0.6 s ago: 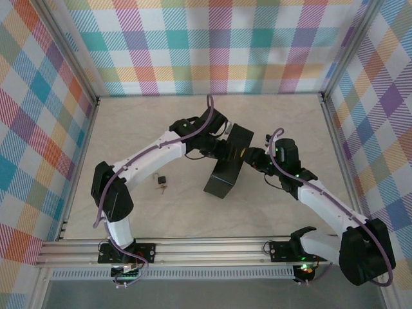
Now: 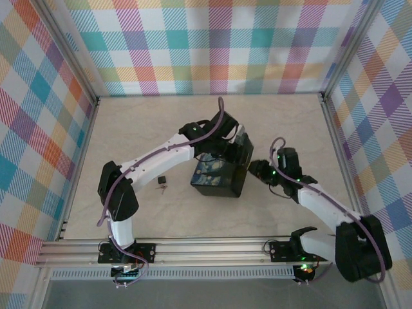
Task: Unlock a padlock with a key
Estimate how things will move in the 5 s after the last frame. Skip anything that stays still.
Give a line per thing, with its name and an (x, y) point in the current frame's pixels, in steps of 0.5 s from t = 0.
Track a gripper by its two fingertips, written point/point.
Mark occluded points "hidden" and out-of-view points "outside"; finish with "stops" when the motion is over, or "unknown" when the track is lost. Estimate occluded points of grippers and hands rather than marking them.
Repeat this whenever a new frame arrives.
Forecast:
robot's left gripper: (233, 155)/(244, 159) (223, 153)/(237, 157) (151, 145)/(174, 149) (124, 157)/(146, 157) (128, 152)/(150, 152) (132, 153)/(153, 153) stops
robot's right gripper: (251, 164)/(255, 167) (247, 174)/(255, 179) (268, 155)/(290, 159) (284, 155)/(306, 160) (277, 147)/(299, 149) stops

